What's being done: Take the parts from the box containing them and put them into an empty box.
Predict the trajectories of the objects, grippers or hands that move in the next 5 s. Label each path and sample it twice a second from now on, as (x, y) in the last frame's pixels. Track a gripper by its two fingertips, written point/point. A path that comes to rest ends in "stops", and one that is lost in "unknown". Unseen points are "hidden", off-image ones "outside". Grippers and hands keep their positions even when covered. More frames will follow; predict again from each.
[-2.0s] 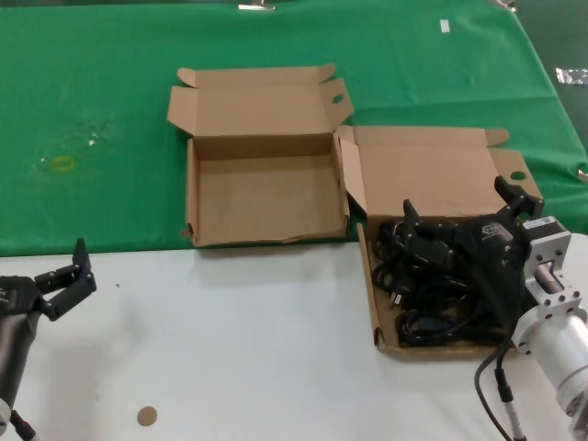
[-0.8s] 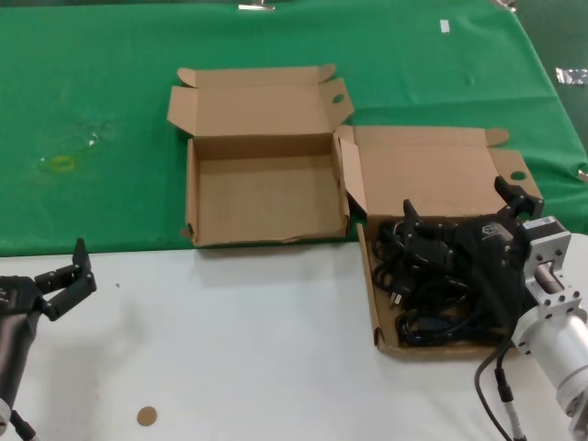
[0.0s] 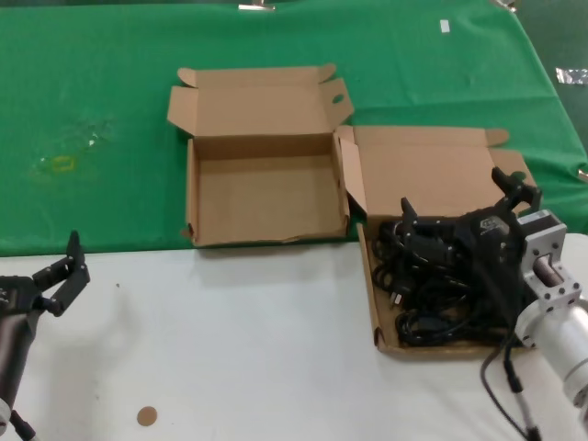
bundled black power cord: (474, 263) (474, 263) (474, 263) (474, 263) (474, 263) (473, 262) (469, 256) (461, 240) (429, 209) (327, 164) (249, 160)
robot's left gripper: outside/(78, 236) (4, 235)/(63, 231) (22, 230)/(48, 228) (31, 228)/(40, 228) stops
robot's right gripper: (410, 203)/(496, 174) (423, 198)/(496, 136) (446, 241)/(478, 151) (475, 282)/(473, 189) (479, 282)/(472, 197) (468, 276)/(463, 209) (462, 269)/(458, 229) (461, 257)/(459, 241) (432, 213)/(431, 201) (321, 167)/(321, 155) (243, 167)/(242, 155)

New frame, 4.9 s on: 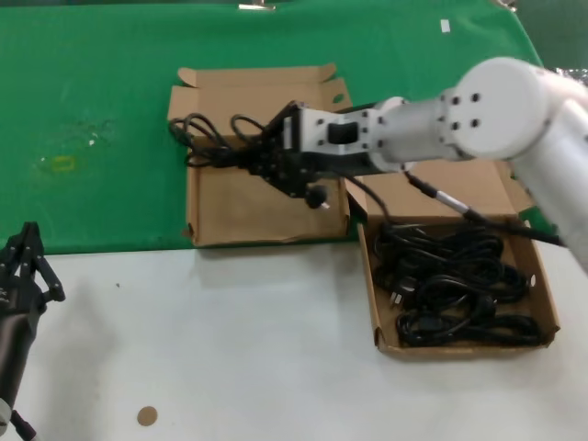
bundled black power cord: (247, 159) (255, 163) (261, 166) (263, 172) (262, 178) stops
robot's left gripper: (31, 228)/(39, 228) (31, 228)/(39, 228) (31, 228)/(39, 228) (31, 228)/(39, 228) (31, 228)/(39, 228) (31, 228)/(40, 228) (23, 230)/(47, 228) (4, 235)/(63, 231) outside/(78, 236) outside/(83, 239) outside/(83, 239)
robot's right gripper: (249, 165)/(249, 153) (250, 170)/(250, 159) (261, 170)/(261, 158) (259, 176)/(259, 162) (256, 173)/(257, 140) (257, 180)/(260, 119) (246, 195)/(267, 116) (255, 197)/(299, 122) (290, 196)/(353, 136) (346, 199)/(424, 158) (408, 208)/(495, 185)

